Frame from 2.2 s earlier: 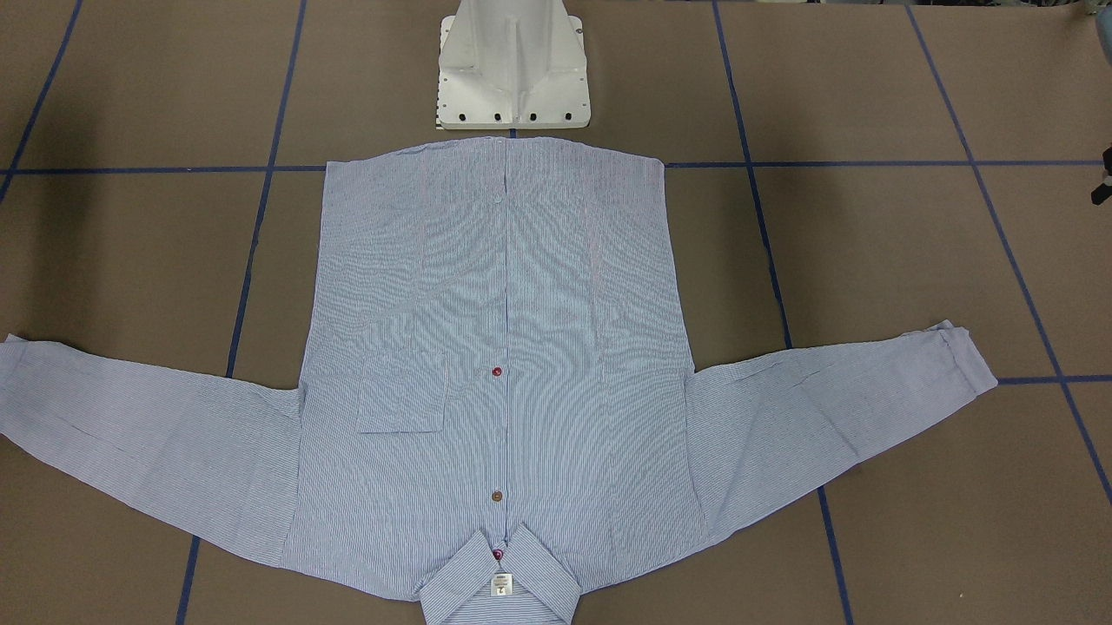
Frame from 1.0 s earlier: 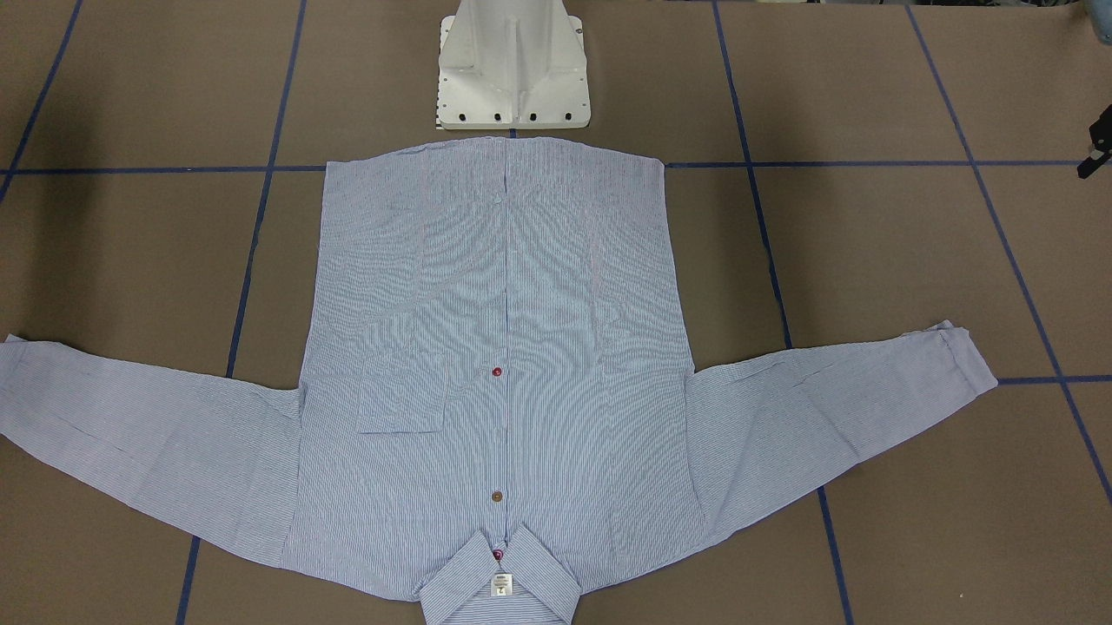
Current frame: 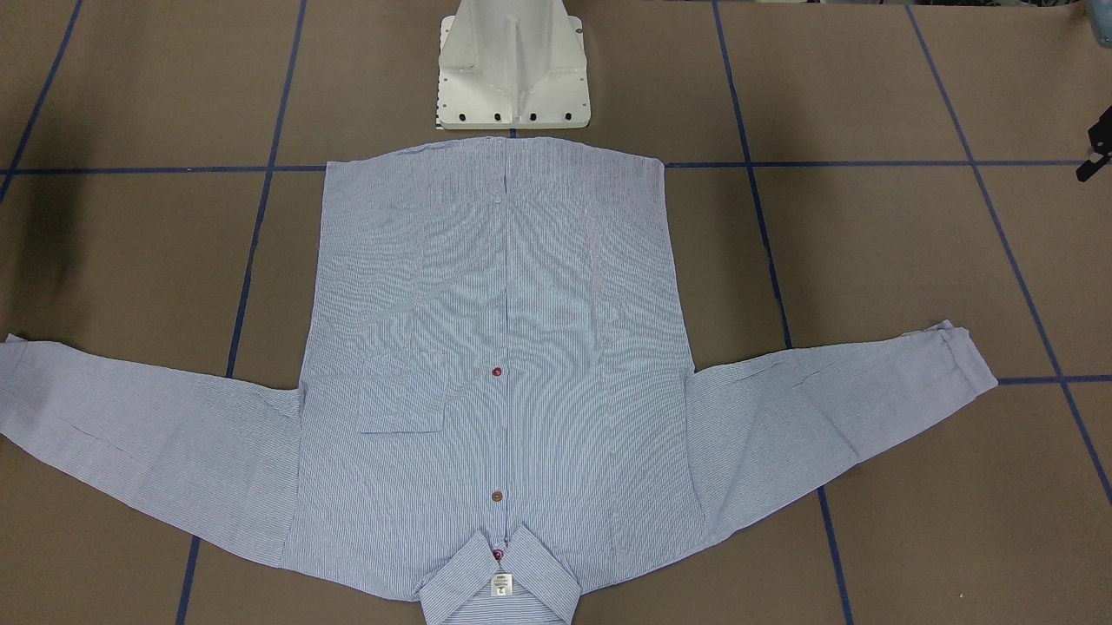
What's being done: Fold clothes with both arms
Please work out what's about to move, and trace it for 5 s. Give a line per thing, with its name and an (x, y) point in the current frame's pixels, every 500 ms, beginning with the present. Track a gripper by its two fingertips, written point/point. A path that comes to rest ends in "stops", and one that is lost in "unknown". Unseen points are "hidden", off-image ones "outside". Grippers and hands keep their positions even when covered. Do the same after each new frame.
blue striped shirt: (492, 387) (492, 387) (492, 387) (492, 387) (492, 387) (492, 387) (502, 387) (511, 387) (524, 386) (537, 384) (549, 382)
robot's right gripper: outside (13, 330)/outside (19, 357)/outside (30, 362)/outside (34, 364)/(1, 345) (31, 362)/(17, 353) (37, 360)/(34, 359) (135, 379)/(131, 378) (306, 383)/(302, 382) (464, 388)/(459, 386) (540, 398)/(536, 397)

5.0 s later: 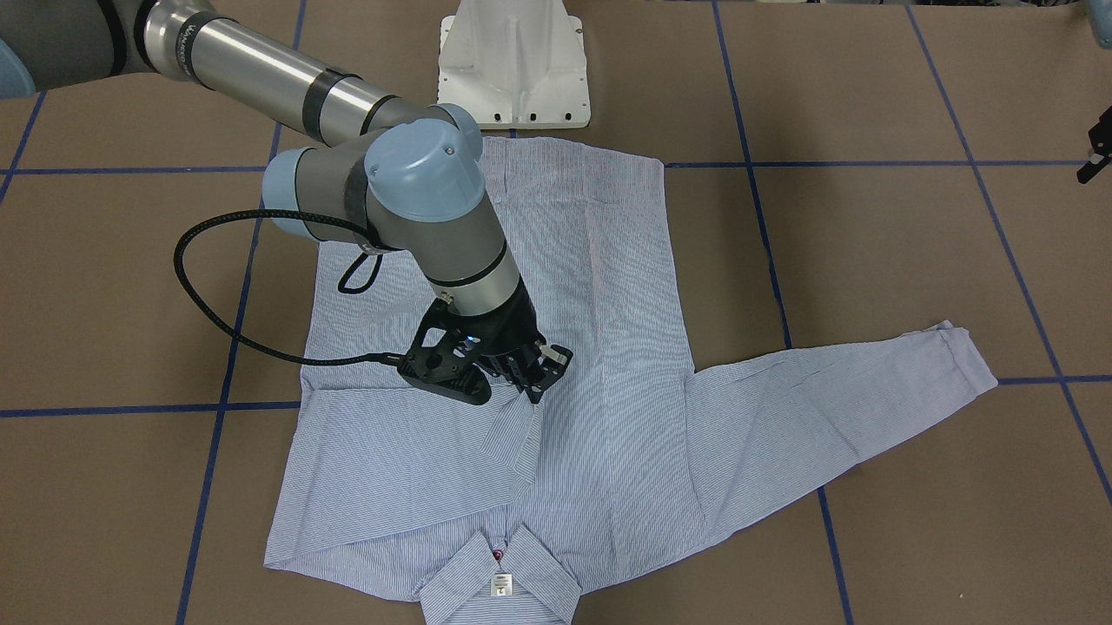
robot's left gripper: outside/(1082, 182) outside/(1082, 183) outside/(1083, 185) outside/(1090, 218) (1110, 316)/(1046, 302) (1018, 344)/(971, 336) (975, 337)/(931, 330) (971, 338)/(932, 333) (968, 341)/(939, 338) (953, 340)/(951, 340) (931, 346)/(931, 346)
robot's right gripper: (537, 398)/(533, 396) (561, 405)/(555, 404) (580, 407)/(550, 399) (601, 407)/(540, 381) (469, 403)/(418, 371) (387, 383)/(337, 356) (373, 379)/(323, 353) (373, 376)/(323, 351) (375, 375)/(326, 350) (379, 375)/(329, 350) (368, 370)/(318, 345)

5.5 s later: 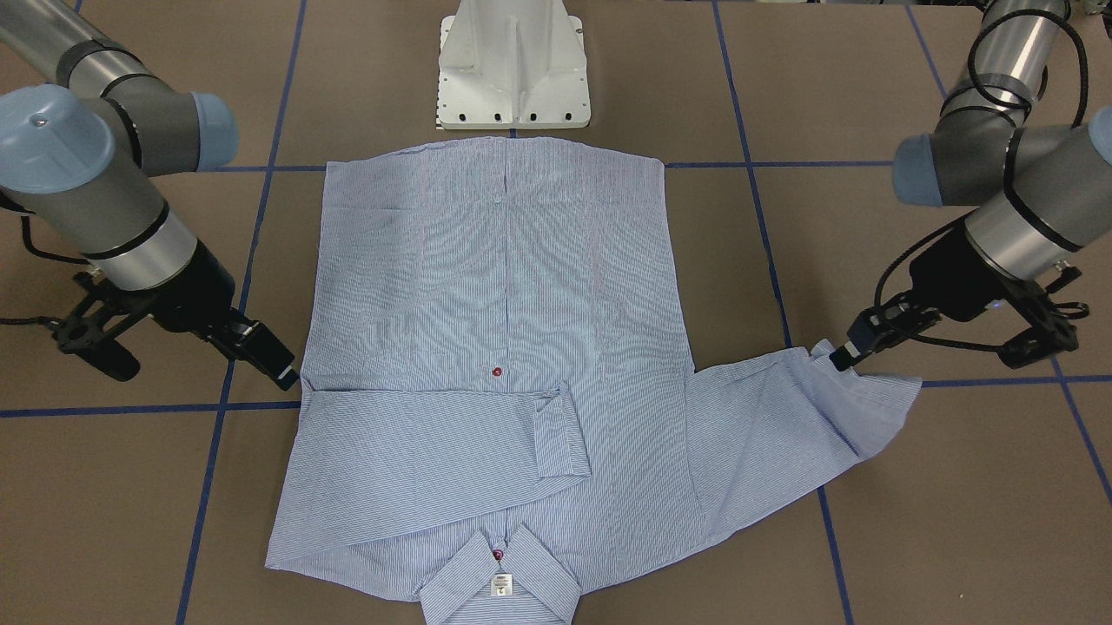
blue striped shirt: (535, 382) (521, 380) (508, 379) (494, 377) stops
robot's left gripper: (838, 367)/(838, 367) (641, 324)/(640, 324) (507, 324)/(506, 324) (452, 330)/(452, 330) (424, 314)/(424, 314) (406, 301)/(400, 302) (407, 286)/(347, 289) (500, 222)/(446, 213) (580, 183)/(525, 168) (595, 186)/(540, 171) (600, 190)/(546, 177)
robot's right gripper: (295, 383)/(245, 357) (200, 388)/(150, 362) (171, 377)/(122, 352) (169, 375)/(119, 351) (166, 376)/(116, 352) (161, 376)/(112, 351) (158, 369)/(110, 344) (231, 289)/(184, 269) (321, 211)/(283, 192) (337, 184)/(310, 166) (343, 179)/(317, 161)

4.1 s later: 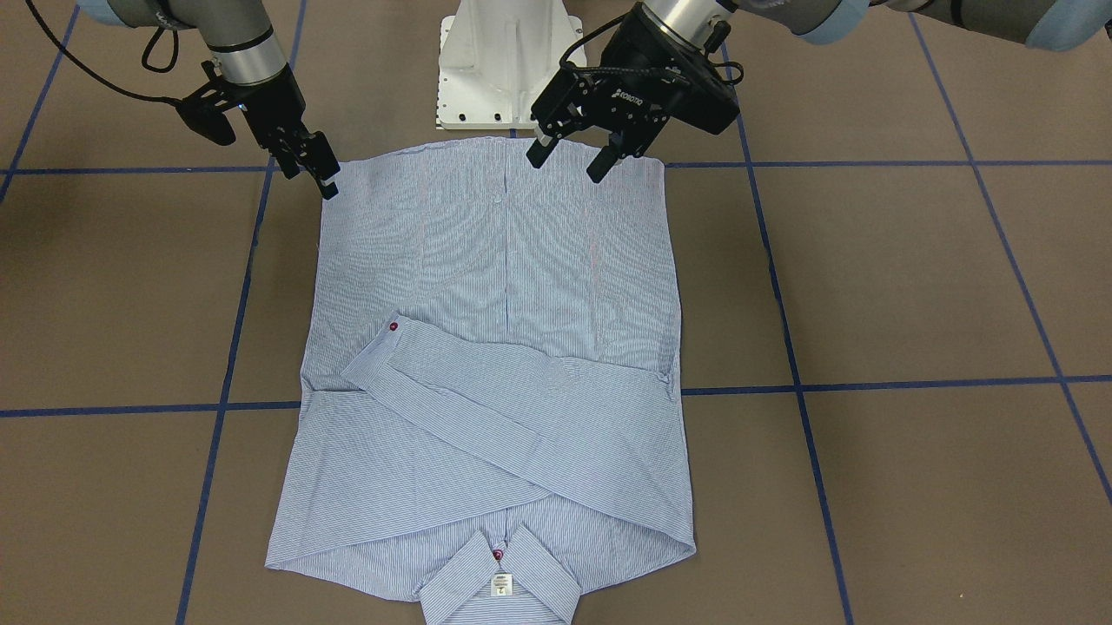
robot's left gripper: (587, 181)/(532, 165) (597, 188)/(543, 174) (600, 190)/(546, 176) (599, 190)/(545, 176) (599, 191)/(544, 177) (596, 179)/(542, 166) (655, 147)/(611, 147) (678, 154)/(644, 162) (666, 156)/(637, 164) (666, 164)/(640, 172) (663, 169)/(646, 174)
robot's right gripper: (330, 200)/(295, 181) (340, 180)/(313, 163) (344, 180)/(317, 163) (349, 180)/(324, 164) (342, 177)/(335, 171) (343, 165)/(343, 164) stops

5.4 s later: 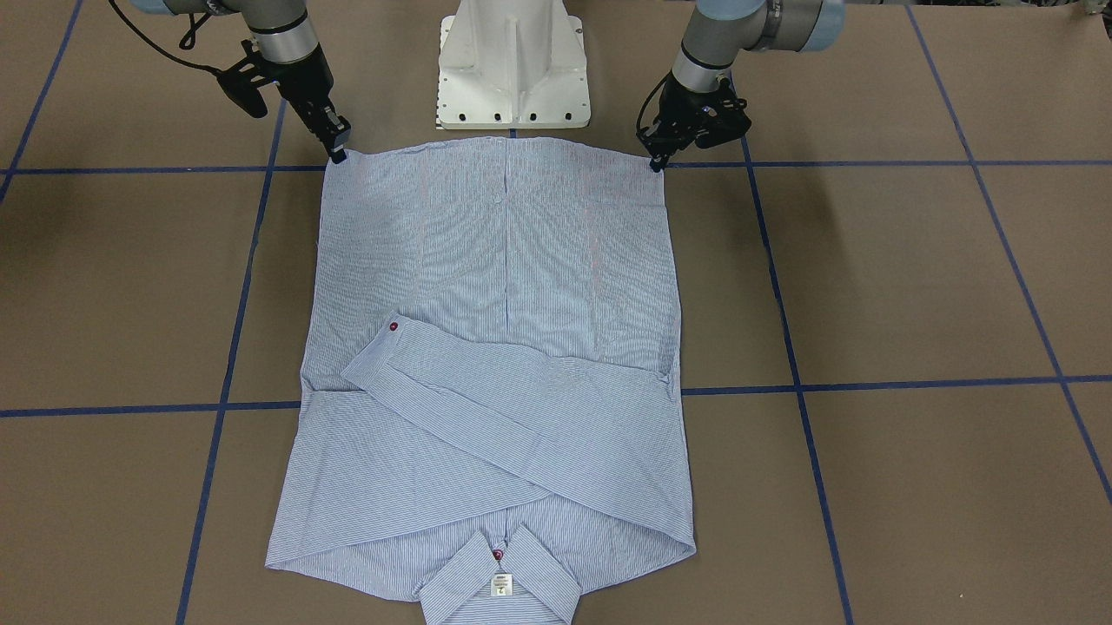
blue striped shirt: (492, 377) (497, 369) (502, 361) (500, 353) (499, 350) (499, 365) (499, 381) (500, 406) (502, 431) (500, 435) (497, 440)
robot's left gripper: (655, 172)/(654, 172) (662, 154)/(662, 154) (672, 132)/(671, 132) (662, 117)/(662, 117) (676, 142)/(675, 142) (698, 201)/(698, 202) (717, 233)/(716, 233) (718, 295)/(718, 295) (736, 350)/(735, 350) (726, 405)/(726, 406) (717, 462)/(717, 462)
robot's right gripper: (340, 163)/(340, 163) (346, 159)/(345, 159) (355, 137)/(354, 137) (342, 122)/(342, 122) (327, 140)/(326, 139) (335, 163)/(334, 163) (314, 193)/(313, 192) (303, 244)/(302, 243) (295, 299)/(294, 298) (282, 346)/(282, 345) (267, 395)/(266, 394)

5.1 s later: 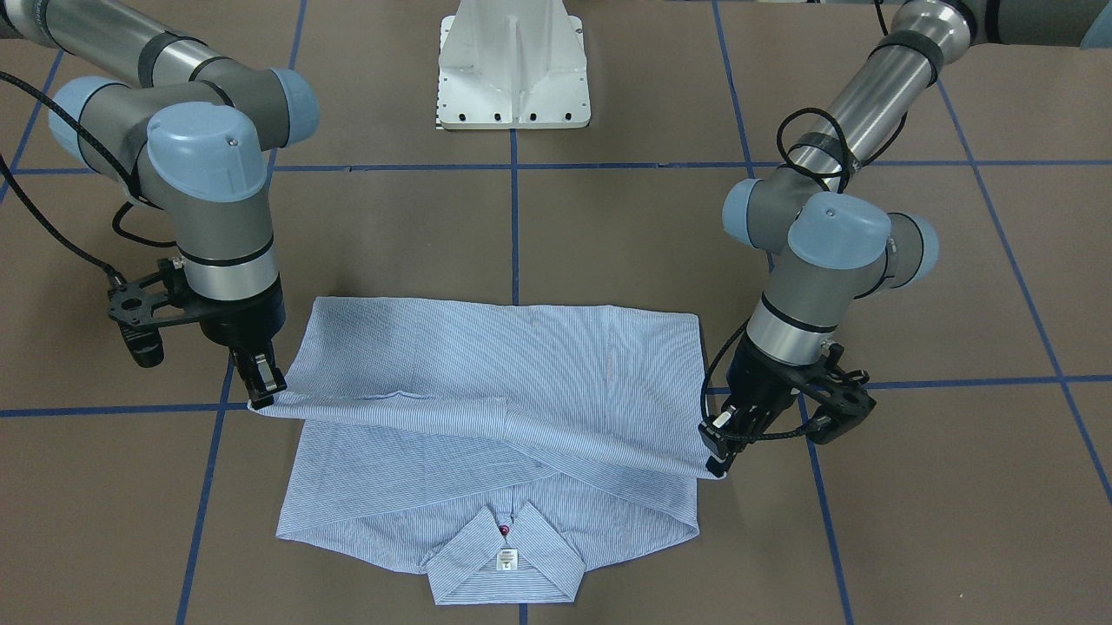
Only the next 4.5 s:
robot's left gripper: (715, 471)/(715, 471) (715, 510)/(714, 510) (722, 527)/(722, 528) (726, 536)/(725, 536) (726, 541)/(726, 542) (726, 538)/(718, 543) (737, 519)/(705, 535) (740, 511)/(709, 527) stops
robot's right gripper: (264, 403)/(264, 402) (253, 443)/(252, 442) (259, 465)/(258, 465) (262, 483)/(261, 482) (271, 494)/(270, 493) (281, 502)/(275, 490) (312, 460)/(282, 419) (330, 360)/(295, 328) (339, 350)/(306, 321) (341, 342)/(330, 332)

